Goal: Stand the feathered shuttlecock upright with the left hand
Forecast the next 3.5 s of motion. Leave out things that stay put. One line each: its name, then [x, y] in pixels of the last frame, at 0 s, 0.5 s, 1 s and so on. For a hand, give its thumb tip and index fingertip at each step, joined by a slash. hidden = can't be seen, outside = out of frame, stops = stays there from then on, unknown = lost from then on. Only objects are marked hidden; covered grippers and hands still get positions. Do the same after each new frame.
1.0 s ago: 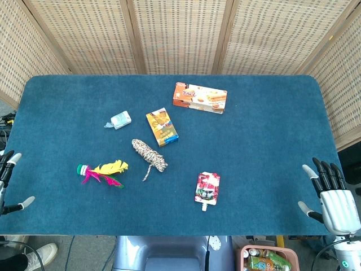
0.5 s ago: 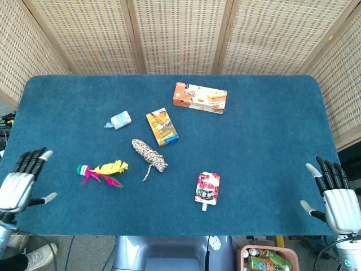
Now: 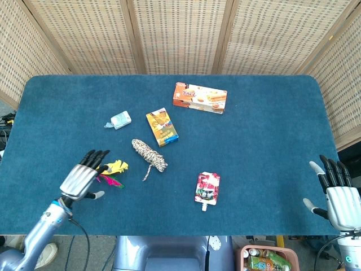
left robot hand: [103, 193]/[109, 169] [113, 187]/[118, 177] [115, 189]/[117, 181] [116, 187]/[115, 183] [109, 176]/[105, 174] [99, 169]/[94, 168] [99, 177]/[100, 162] [71, 185]/[64, 148]

